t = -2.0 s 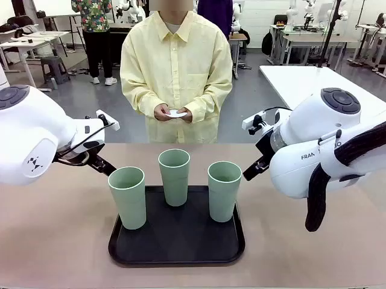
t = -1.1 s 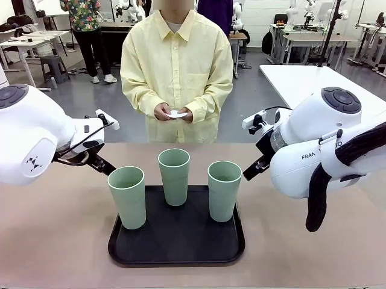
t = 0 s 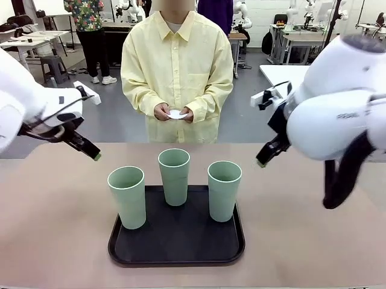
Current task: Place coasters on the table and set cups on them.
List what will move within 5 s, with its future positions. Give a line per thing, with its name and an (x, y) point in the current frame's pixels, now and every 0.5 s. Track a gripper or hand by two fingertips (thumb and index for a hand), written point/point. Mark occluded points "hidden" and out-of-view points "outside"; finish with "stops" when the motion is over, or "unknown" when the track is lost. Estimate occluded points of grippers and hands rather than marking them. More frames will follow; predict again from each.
white paper coaster: (176, 114) (176, 114) (176, 114) (175, 114) (175, 114) (174, 114) (172, 113) (173, 125) (174, 137) (180, 163) (180, 163)
stack of white paper coasters: (177, 114) (176, 114) (176, 114) (176, 115) (176, 115) (176, 114) (176, 113) (180, 111) (185, 109) stops
hand on the left: (169, 114)/(171, 117) (169, 114)/(170, 118) (169, 114)/(170, 118) (168, 114)/(170, 118) (167, 114)/(168, 118) (166, 113)/(168, 117) (165, 112)/(168, 116) (164, 123)/(166, 128) (163, 135)/(164, 139) (170, 157)/(168, 161) (173, 144)/(169, 148)
hand on the right: (180, 113)/(182, 117) (180, 113)/(181, 118) (180, 113)/(181, 118) (180, 113)/(181, 118) (180, 113)/(180, 118) (179, 112)/(180, 117) (179, 111)/(180, 116) (183, 110)/(183, 114) (188, 108)/(186, 112) (188, 108)/(186, 111) (189, 110)/(189, 114)
robot's left gripper: (99, 158)/(78, 144) (74, 176)/(53, 160) (69, 180)/(48, 162) (68, 150)/(55, 151) (34, 134)/(34, 155) (23, 131)/(20, 154) (18, 130)/(15, 156) (23, 129)/(18, 155) stops
robot's right gripper: (278, 149)/(257, 163) (326, 175)/(301, 191) (329, 178)/(305, 194) (330, 176)/(312, 170) (353, 166)/(351, 138) (381, 171)/(382, 141) outside stops

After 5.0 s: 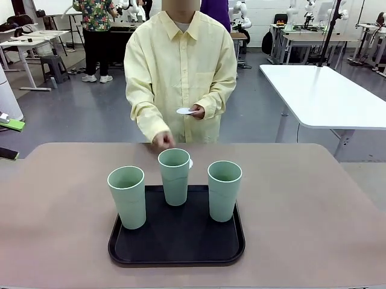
stack of white paper coasters: (186, 111) (182, 116) (173, 118) (165, 119) (166, 119) (172, 119) (174, 119) (177, 119) stops
hand on the left: (173, 144)/(169, 148) (173, 117)/(174, 121) (168, 117)/(169, 121) (160, 117)/(161, 122) (161, 117)/(163, 122) (167, 117)/(169, 122) (169, 117)/(171, 122) stops
hand on the right: (189, 110)/(189, 114) (186, 115)/(185, 119) (177, 117)/(176, 121) (169, 117)/(168, 122) (170, 117)/(169, 122) (176, 117)/(175, 122) (178, 117)/(177, 122) stops
robot's left gripper: (23, 130)/(17, 156) (23, 130)/(17, 156) (40, 145)/(32, 152) (62, 168)/(60, 150) (61, 178)/(64, 160) (62, 177)/(69, 157) (78, 189)/(96, 167) (76, 188)/(95, 167) (76, 191)/(93, 168) (77, 191)/(94, 169) (79, 189)/(95, 167)

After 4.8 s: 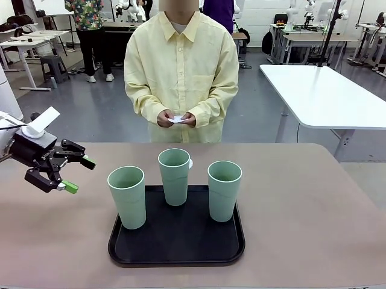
green plastic cup: (128, 197) (128, 197) (128, 197) (128, 197) (128, 197) (128, 197) (128, 197) (130, 199) (132, 196) (132, 193) (134, 162)
robot's left gripper: (77, 191)/(94, 168) (83, 195)/(98, 172) (87, 203)/(101, 182) (94, 206)/(107, 185) (105, 209)/(118, 188) (115, 212)/(127, 191) (121, 218)/(134, 197) (126, 222)/(139, 200) (140, 209)/(143, 203) (133, 213)/(145, 193) (131, 188)/(145, 169)

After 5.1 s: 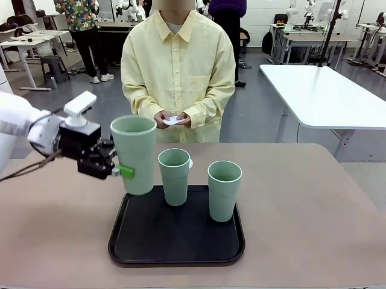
green plastic cup: (135, 154) (141, 140) (147, 109) (158, 83) (160, 90) (160, 105) (162, 107) (166, 114) (173, 124) (176, 129) (176, 133)
robot's left gripper: (134, 177)/(147, 158) (139, 161)/(152, 143) (143, 143)/(155, 126) (162, 97)/(168, 86) (162, 102)/(167, 92) (161, 118)/(167, 108) (161, 117)/(167, 107) (166, 129)/(172, 119) (172, 136)/(176, 127) (177, 142)/(181, 132) (177, 142)/(181, 133)

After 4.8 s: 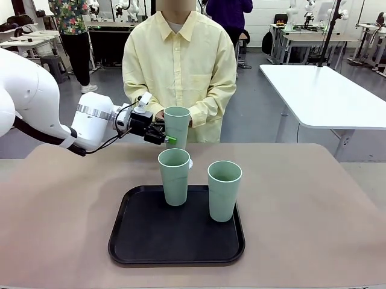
green plastic cup: (176, 131) (177, 135) (177, 140) (178, 143) stops
robot's left gripper: (177, 142)/(181, 133) (177, 143)/(181, 134) (175, 149)/(180, 140) (178, 155)/(184, 145) (180, 155)/(186, 145) (180, 156)/(186, 146) (179, 157)/(186, 146) (178, 157)/(185, 145) (177, 158)/(185, 146) stops

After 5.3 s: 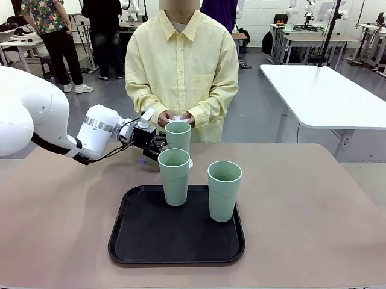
robot's left gripper: (174, 159)/(182, 147) (173, 157)/(181, 145) (171, 156)/(179, 144) (166, 152)/(174, 140) (159, 150)/(166, 139) (143, 141)/(142, 128) (138, 144)/(132, 131) (144, 141)/(137, 128) (144, 142)/(136, 130) (111, 165)/(91, 154) (81, 169)/(59, 160)

